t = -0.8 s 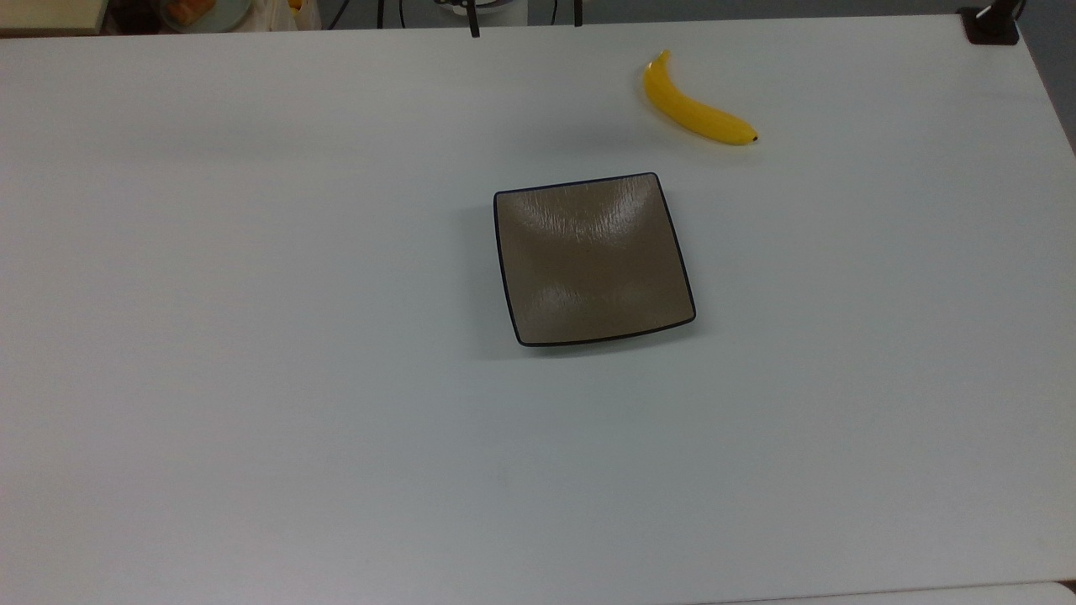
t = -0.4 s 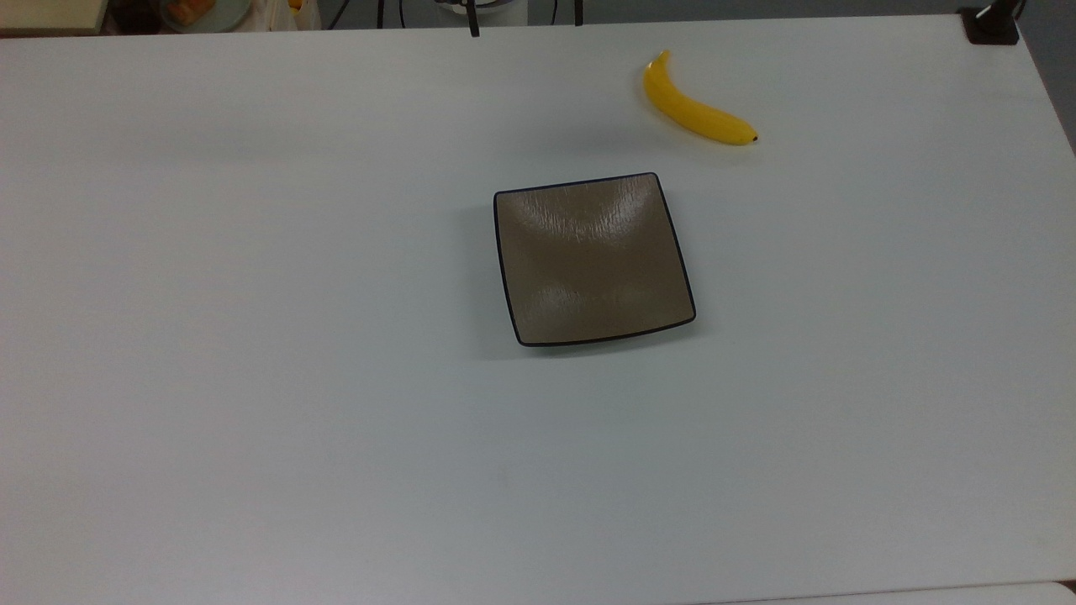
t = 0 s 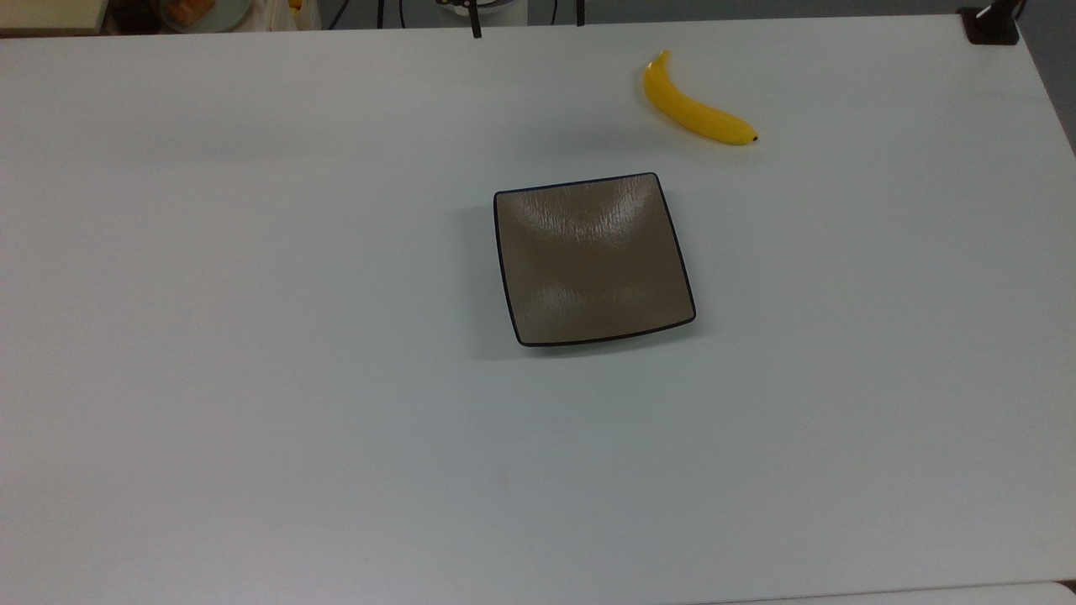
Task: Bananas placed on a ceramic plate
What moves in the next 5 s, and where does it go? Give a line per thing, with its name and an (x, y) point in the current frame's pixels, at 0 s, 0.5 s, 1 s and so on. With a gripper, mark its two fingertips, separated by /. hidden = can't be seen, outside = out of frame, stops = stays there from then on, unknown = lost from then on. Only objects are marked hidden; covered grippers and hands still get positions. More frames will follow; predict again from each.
yellow banana: (691, 108) (691, 108) (691, 108) (691, 108) (691, 108) (691, 108) (691, 108) (693, 107) (697, 107) (692, 93) (692, 44)
robot gripper: (477, 37)/(580, 25) (488, 59)/(571, 16) (539, 32)/(604, 3) outside (656, 33)/(713, 4) (664, 83)/(719, 48) (668, 121)/(721, 84) (673, 120)/(710, 92) (679, 118)/(698, 101) (673, 103)/(692, 86) (670, 53)/(694, 35)

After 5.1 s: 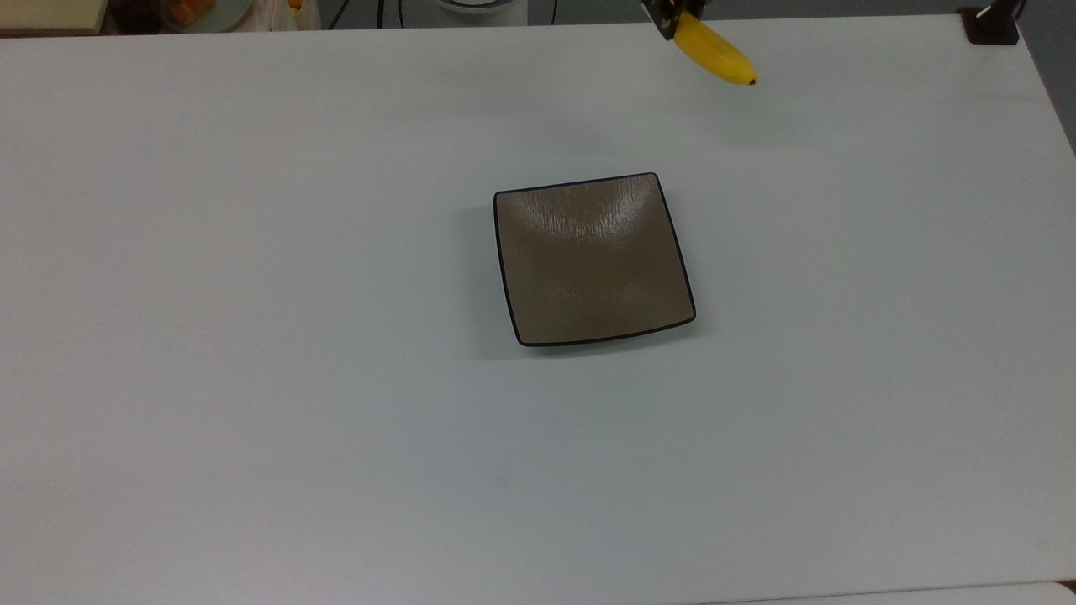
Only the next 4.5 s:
yellow banana: (693, 30) (634, 35) (594, 118) (592, 202) (592, 253) (593, 264) (572, 270) (580, 272) (594, 269) (594, 269)
robot gripper: (669, 39)/(694, 20) (604, 43)/(637, 25) (564, 134)/(600, 124) (562, 214)/(596, 206) (563, 263)/(596, 258) (564, 274)/(599, 271) (549, 273)/(612, 266) (519, 213)/(606, 206) (476, 93)/(573, 94) (452, 20)/(553, 24)

